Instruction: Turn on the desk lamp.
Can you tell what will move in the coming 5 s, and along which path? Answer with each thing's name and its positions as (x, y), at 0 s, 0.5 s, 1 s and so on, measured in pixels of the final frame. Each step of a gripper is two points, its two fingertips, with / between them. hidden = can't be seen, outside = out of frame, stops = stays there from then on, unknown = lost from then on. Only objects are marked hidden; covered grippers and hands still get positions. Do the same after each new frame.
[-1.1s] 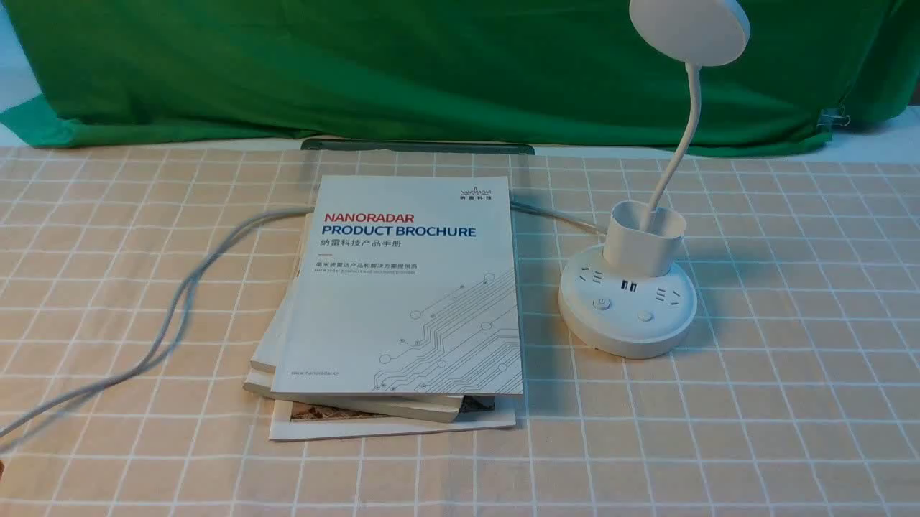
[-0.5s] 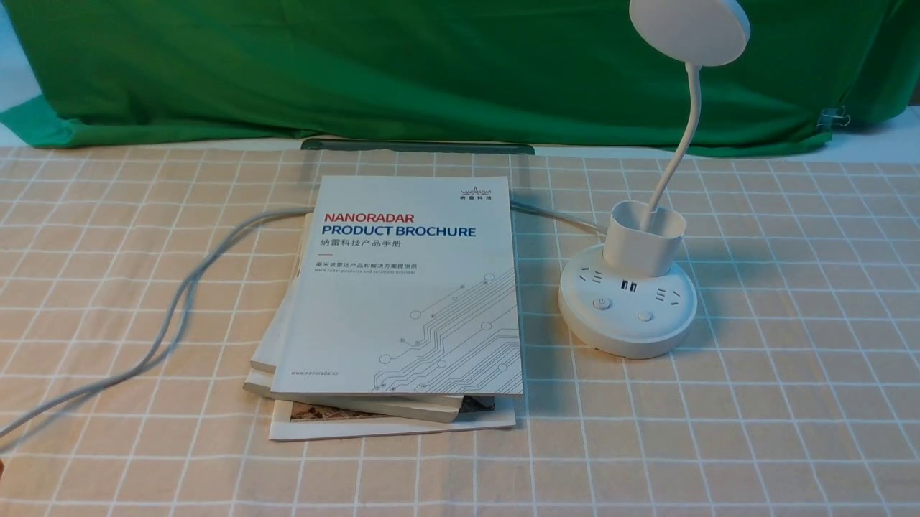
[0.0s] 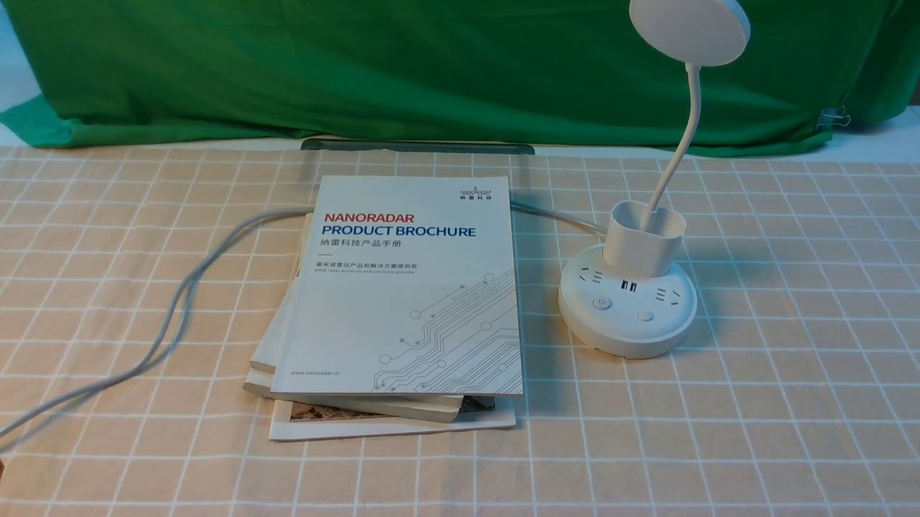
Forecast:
robot's right gripper: outside outside outside outside outside (762, 271)/(765, 269) (681, 309)/(683, 307) (653, 301)/(656, 299) (648, 305)/(651, 303) stops

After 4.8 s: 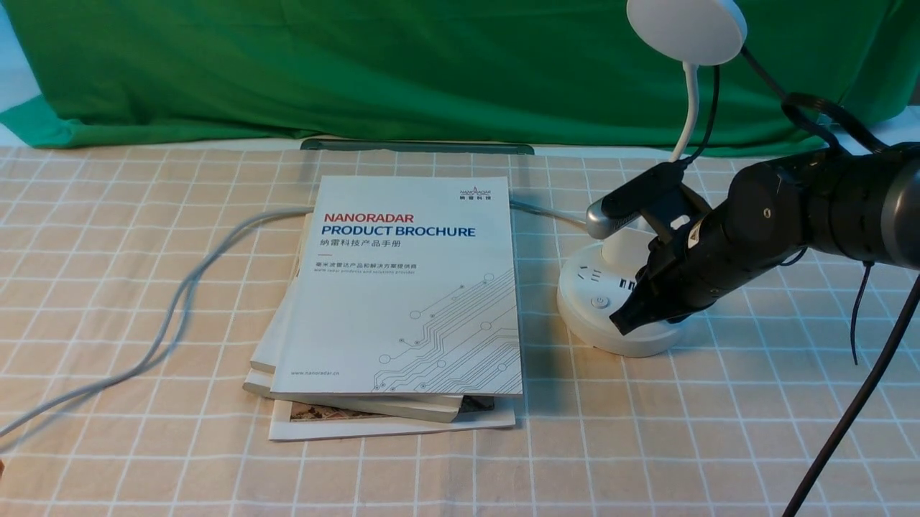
robot's right gripper: (642, 311)/(644, 309) (703, 262)/(706, 261) outside outside outside outside outside stops

